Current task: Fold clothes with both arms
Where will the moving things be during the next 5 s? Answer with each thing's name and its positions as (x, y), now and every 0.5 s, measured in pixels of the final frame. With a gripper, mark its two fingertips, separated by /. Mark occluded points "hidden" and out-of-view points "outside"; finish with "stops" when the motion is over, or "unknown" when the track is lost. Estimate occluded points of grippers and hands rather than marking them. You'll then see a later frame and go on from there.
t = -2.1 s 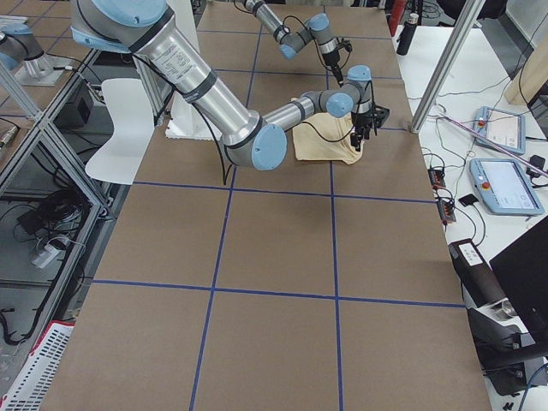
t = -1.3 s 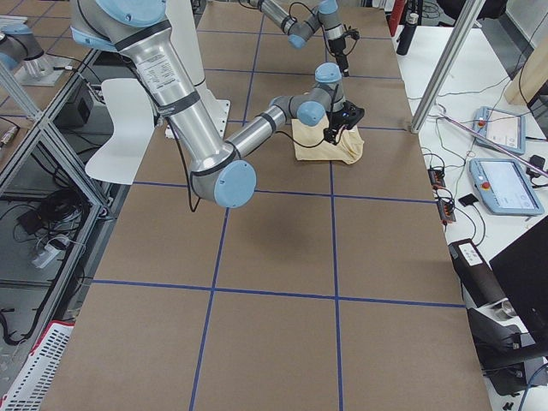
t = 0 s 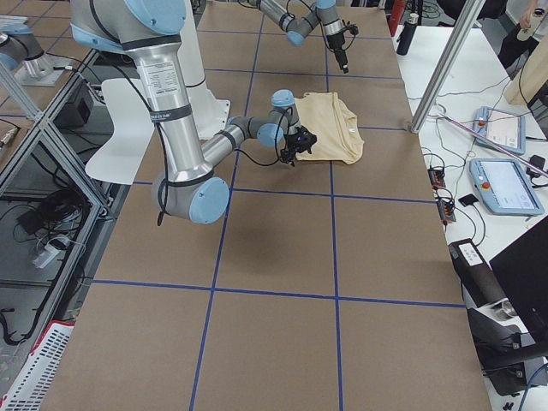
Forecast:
pale yellow shirt: (327, 128) (327, 128) (327, 128) (327, 129) (323, 130) (314, 134) (302, 138) (291, 143) (284, 145) stops
robot's left gripper: (343, 70)/(346, 74) (343, 70)/(346, 73) (342, 70)/(346, 73) (342, 70)/(345, 73) (342, 70)/(345, 73) (342, 70)/(345, 73) (341, 70)/(344, 73) (340, 70)/(344, 72) (337, 70)/(341, 72) (315, 78)/(320, 78) (288, 95)/(293, 98)
robot's right gripper: (309, 154)/(294, 166) (307, 156)/(294, 166) (301, 160)/(298, 162) (300, 156)/(300, 156) (294, 154)/(294, 154) (290, 155)/(289, 155) (273, 155)/(272, 155) (245, 152)/(244, 152) (230, 145)/(227, 147) (257, 134)/(240, 145) (315, 144)/(301, 159)

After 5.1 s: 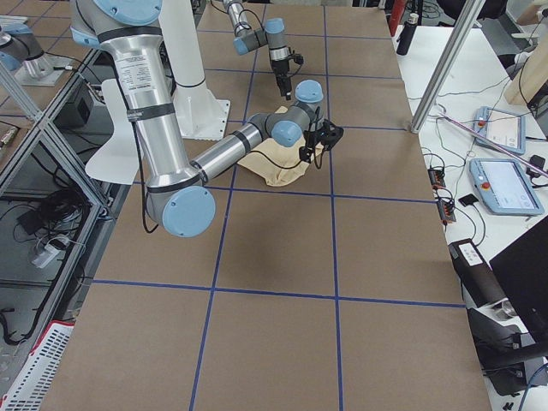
pale yellow shirt: (282, 146) (282, 146) (282, 146) (282, 146) (282, 146) (282, 146) (283, 143) (285, 140) (290, 135) (298, 129) (307, 124)
robot's left gripper: (284, 97)/(289, 101) (280, 101)/(285, 105) (279, 104)/(282, 108) (278, 105)/(282, 108) (279, 106)/(282, 109) (279, 107)/(282, 109) (280, 108)/(281, 108) (287, 104)/(287, 104) (318, 91)/(318, 91) (348, 94)/(348, 94) (356, 90)/(357, 93)
robot's right gripper: (322, 146)/(309, 162) (330, 152)/(316, 168) (330, 154)/(317, 170) (330, 155)/(317, 171) (331, 157)/(318, 172) (332, 156)/(318, 171) (332, 157)/(318, 172) (332, 157)/(318, 173) (332, 157)/(319, 172) (331, 149)/(318, 164) (322, 132)/(311, 147)

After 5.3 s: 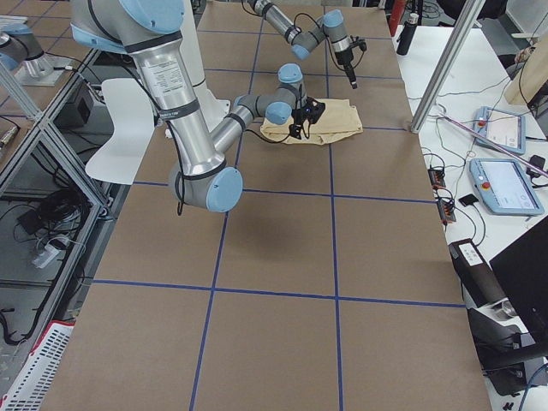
robot's left gripper: (353, 85)/(355, 89) (349, 82)/(351, 86) (349, 81)/(351, 85) (349, 81)/(351, 85) (349, 81)/(351, 85) (349, 80)/(351, 84) (333, 73)/(335, 75) (289, 81)/(294, 83) (265, 94)/(270, 96) (262, 97)/(268, 99) (262, 98)/(267, 100)
robot's right gripper: (310, 123)/(300, 139) (287, 118)/(276, 133) (277, 122)/(265, 134) (272, 124)/(262, 136) (269, 130)/(265, 134) (267, 131)/(267, 132) stops

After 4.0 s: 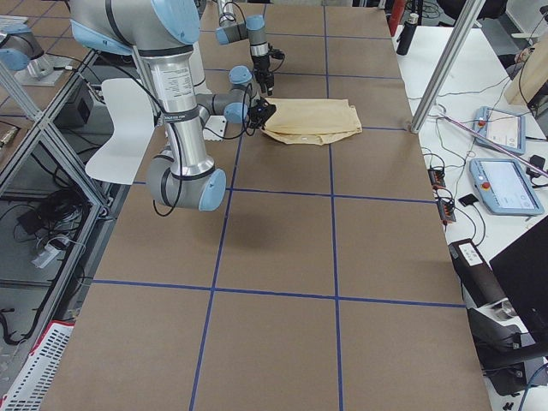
robot's left gripper: (265, 94)/(271, 96) (262, 97)/(268, 99) (262, 98)/(267, 100) (262, 99)/(267, 101) (264, 101)/(265, 101) (262, 93)/(262, 93) (252, 79)/(252, 79) (277, 77)/(277, 77) (314, 80)/(314, 80) (330, 85)/(330, 86) (334, 89)/(334, 89)
robot's right gripper: (264, 129)/(264, 129) (264, 130)/(264, 130) (264, 130)/(264, 130) (264, 130)/(264, 130) (264, 130)/(264, 130) (261, 129)/(261, 129) (254, 122)/(254, 123) (285, 118)/(285, 118) (319, 123)/(319, 123) (334, 120)/(333, 120) (345, 125)/(344, 126)

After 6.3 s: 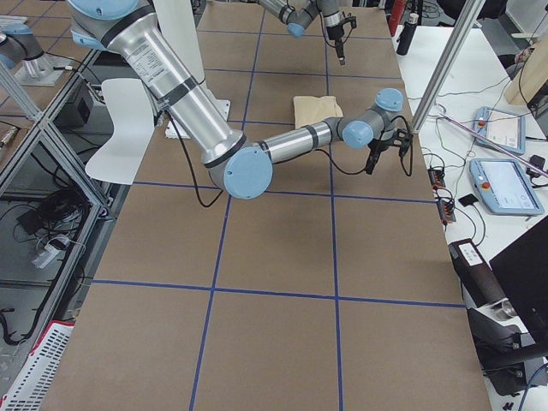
robot's left gripper: (343, 60)/(342, 65) (336, 27)/(330, 34) outside/(326, 6) outside outside outside stops
robot's right gripper: (376, 157)/(369, 174) (371, 193)/(371, 216) (368, 213)/(371, 240) (350, 220)/(354, 247) (336, 225)/(340, 252) (328, 230)/(330, 257) (322, 226)/(325, 253) (319, 216)/(323, 242) (315, 217)/(319, 243) stops

